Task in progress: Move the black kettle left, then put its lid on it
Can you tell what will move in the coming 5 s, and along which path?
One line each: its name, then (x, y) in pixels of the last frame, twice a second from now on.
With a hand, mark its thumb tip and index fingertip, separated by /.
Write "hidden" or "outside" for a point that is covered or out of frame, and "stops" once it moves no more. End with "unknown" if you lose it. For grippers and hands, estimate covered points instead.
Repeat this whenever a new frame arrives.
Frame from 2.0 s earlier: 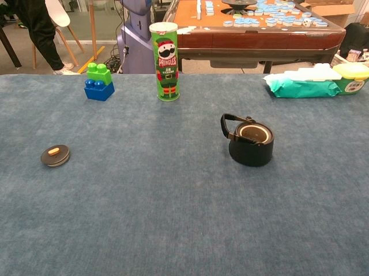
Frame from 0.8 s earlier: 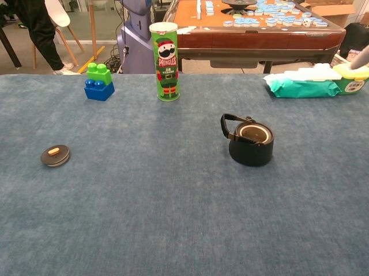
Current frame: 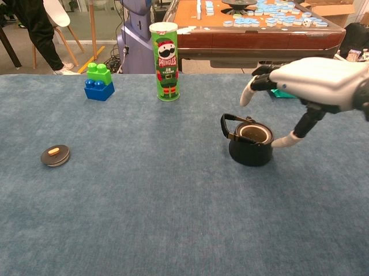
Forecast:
black kettle: (250, 142) (250, 142) (250, 141) (259, 142) (271, 148) (272, 148) (273, 150) (279, 152) (280, 153) (280, 152) (280, 149)
right robot hand: (272, 144)/(243, 105) (246, 150)/(222, 113) (235, 144)/(219, 112) (247, 145)/(230, 114) (268, 171)/(243, 137) (275, 163)/(250, 126) (274, 171)/(243, 133) (295, 171)/(260, 128) (288, 169)/(258, 125) (282, 155)/(262, 121) (289, 135)/(285, 119)

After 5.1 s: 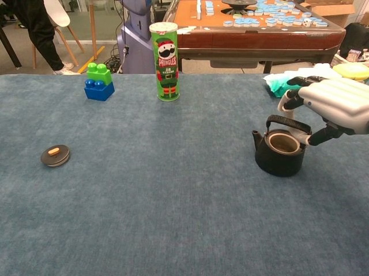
black kettle: (280, 149) (279, 149) (279, 133) (228, 129) (179, 129) (148, 136) (132, 146) stops
right robot hand: (290, 131)/(289, 118) (287, 120)/(287, 113) (284, 102)/(283, 97) (234, 91)/(234, 85) (176, 95)/(177, 88) (136, 105)/(138, 98) (123, 115)/(124, 106) (136, 116)/(126, 89) (174, 110)/(160, 58) (266, 81)/(252, 23) (329, 65)/(323, 4)

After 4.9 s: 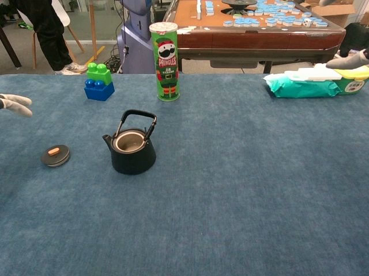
round black lid with orange knob: (55, 156) (55, 156) (55, 156) (55, 156) (56, 155) (58, 154) (58, 154) (51, 145) (61, 124) (97, 116) (119, 127)
left robot hand: (0, 151)/(31, 114) (27, 157)/(58, 128) (46, 163)/(70, 139) (46, 166)/(71, 140) (47, 166)/(70, 141) (50, 165)/(70, 143) (51, 164)/(68, 144) (44, 156)/(61, 135) (53, 136)/(73, 114) (88, 129)/(111, 106) (110, 139)/(131, 117)
right robot hand: (327, 65)/(321, 4) (339, 67)/(333, 6) (350, 68)/(344, 7) (355, 69)/(350, 8) (360, 68)/(356, 9) outside outside outside outside outside outside

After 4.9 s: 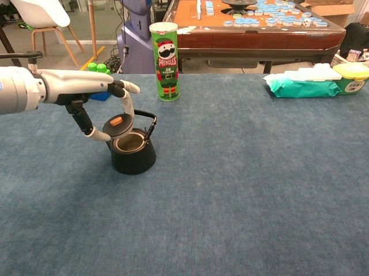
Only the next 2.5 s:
round black lid with orange knob: (118, 126) (122, 130) (126, 134) (125, 135) (129, 140) (129, 140)
left robot hand: (109, 139)/(130, 116) (114, 142)/(134, 120) (118, 145)/(137, 124) (118, 147)/(136, 125) (121, 144)/(142, 115) (81, 122)/(107, 83)

